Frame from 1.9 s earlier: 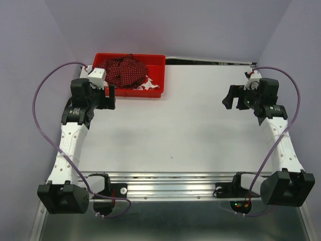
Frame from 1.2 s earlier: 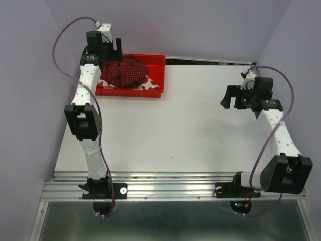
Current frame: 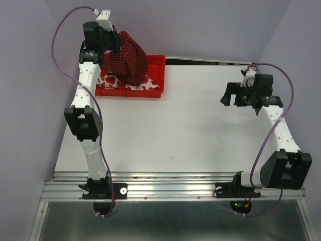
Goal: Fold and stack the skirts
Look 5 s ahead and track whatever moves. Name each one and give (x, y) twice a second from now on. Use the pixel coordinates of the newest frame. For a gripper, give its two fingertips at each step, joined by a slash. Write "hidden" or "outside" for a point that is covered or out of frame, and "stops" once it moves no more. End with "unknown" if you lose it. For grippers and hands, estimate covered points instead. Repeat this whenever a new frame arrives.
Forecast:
dark red polka-dot skirt: (126, 61) (158, 97) (176, 124) (174, 131) (174, 131) (174, 131) (174, 131) (174, 131) (172, 129) (165, 115) (166, 121)
robot's left gripper: (123, 40)/(123, 40) (153, 40)/(153, 40) (167, 102)/(169, 102) (121, 78)/(132, 79) (119, 114)/(127, 114) (121, 115)/(128, 114) (126, 116)/(134, 116) (136, 113)/(142, 113) (137, 110)/(137, 110) (133, 97)/(133, 97) (137, 125)/(137, 125)
robot's right gripper: (221, 100)/(236, 99) (220, 88)/(235, 85) (217, 97)/(230, 93) (186, 110)/(191, 106) (155, 141)/(156, 139) (156, 133)/(158, 130) (157, 131)/(159, 126) (157, 129)/(158, 128) (160, 117)/(160, 117) (195, 100)/(195, 100) (193, 122)/(199, 117)

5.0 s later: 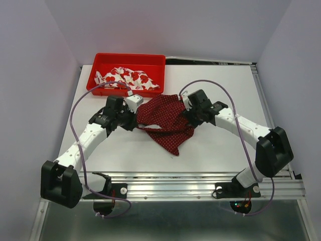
dark red polka-dot skirt: (166, 121) (166, 121) (166, 121) (166, 120) (166, 120) (166, 120) (172, 87) (186, 91) (207, 61) (204, 78) (196, 109)
robot's left gripper: (137, 125)/(137, 125) (137, 124)/(137, 124) (138, 114)/(138, 114) (137, 118)/(137, 118) (137, 119)/(137, 119) (135, 116)/(135, 116) (132, 63)/(132, 63) (146, 75)/(146, 75) (173, 36)/(173, 36) (170, 71)/(170, 71) (151, 122)/(156, 132)
robot's right gripper: (193, 122)/(199, 117) (192, 121)/(193, 120) (195, 113)/(197, 112) (187, 118)/(191, 115) (186, 120)/(189, 118) (193, 116)/(193, 116) (225, 52)/(225, 52) (233, 55)/(233, 55) (260, 27)/(260, 27) (252, 72)/(252, 72) (234, 139)/(245, 126)

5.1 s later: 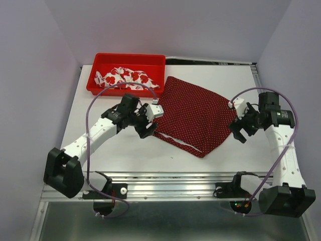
dark red polka-dot skirt: (194, 115) (194, 115) (196, 117) (196, 118) (196, 118) (196, 118) (196, 118) (194, 120) (193, 122) (196, 122) (201, 123)
robot's left gripper: (149, 122)/(153, 134) (158, 123)/(161, 127) (156, 126)/(157, 127) (163, 120)/(165, 127) (160, 127)/(160, 133) (159, 128)/(159, 134) (160, 131)/(160, 133) (152, 131)/(152, 131) (144, 129)/(144, 139) (155, 124)/(158, 131) (168, 118)/(170, 121)
robot's right gripper: (234, 136)/(246, 123) (222, 122)/(229, 119) (227, 141)/(228, 140) (224, 124)/(227, 122) (226, 137)/(228, 136) (226, 138)/(228, 136) (226, 138)/(229, 136) (228, 138)/(230, 136) (225, 141)/(230, 136) (223, 121)/(226, 119) (236, 129)/(238, 127)

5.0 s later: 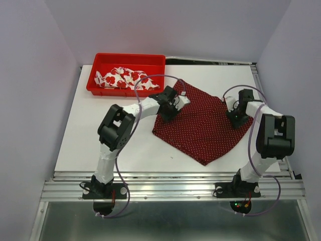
dark red polka-dot skirt: (201, 123) (209, 120) (209, 120) (209, 121) (206, 122) (205, 123) (204, 123) (204, 122) (202, 118) (202, 119) (200, 120)
robot's left gripper: (168, 117)/(170, 121) (172, 100)/(177, 108) (194, 136)/(194, 143) (186, 155)/(186, 159) (182, 143)/(183, 155) (179, 144)/(180, 156) (183, 152)/(183, 161) (183, 154)/(183, 157) (184, 153)/(184, 153) (183, 154)/(183, 154) (172, 134)/(172, 134)
robot's right gripper: (236, 129)/(238, 127) (229, 139)/(233, 137) (234, 137)/(237, 135) (244, 133)/(247, 130) (246, 149)/(247, 137) (246, 159)/(245, 146) (245, 151)/(245, 151) (246, 144)/(246, 144) (251, 131)/(251, 131) (252, 118)/(252, 118) (234, 102)/(234, 102)

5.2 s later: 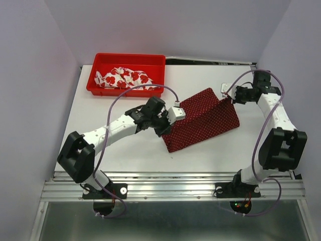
dark red polka-dot skirt: (200, 120) (197, 119) (196, 118) (195, 116) (195, 116) (195, 116) (196, 119) stops
robot's left gripper: (170, 132)/(170, 132) (165, 129)/(165, 129) (163, 125)/(163, 125) (157, 121)/(161, 127) (157, 109)/(161, 113) (165, 109)/(168, 112) (172, 129)/(174, 130) (175, 107)/(179, 110) (172, 110)/(174, 111) (173, 116)/(174, 117) (172, 115)/(174, 116)
robot's right gripper: (230, 96)/(230, 96) (219, 93)/(219, 93) (213, 89)/(213, 89) (211, 94)/(212, 83) (213, 84)/(218, 77) (218, 114)/(224, 111) (216, 96)/(221, 94) (203, 88)/(208, 86) (194, 97)/(200, 97) (192, 96)/(196, 98) (190, 102)/(192, 102)

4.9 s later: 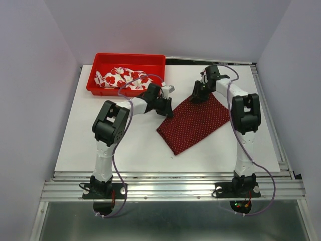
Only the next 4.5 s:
robot's left gripper: (173, 115)/(174, 116) (173, 115)/(174, 115) (173, 115)/(174, 115) (173, 115)/(174, 115) (168, 106)/(173, 108) (163, 127)/(168, 129) (166, 130)/(166, 130) (162, 124)/(162, 125) (159, 124)/(166, 127) (157, 126)/(161, 128)
robot's right gripper: (190, 101)/(193, 102) (191, 103)/(191, 103) (189, 98)/(189, 98) (188, 97)/(188, 97) (187, 101)/(187, 101) (187, 101)/(187, 101) (187, 101)/(187, 101) (185, 100)/(187, 100) (191, 87)/(203, 86) (201, 107)/(206, 106)

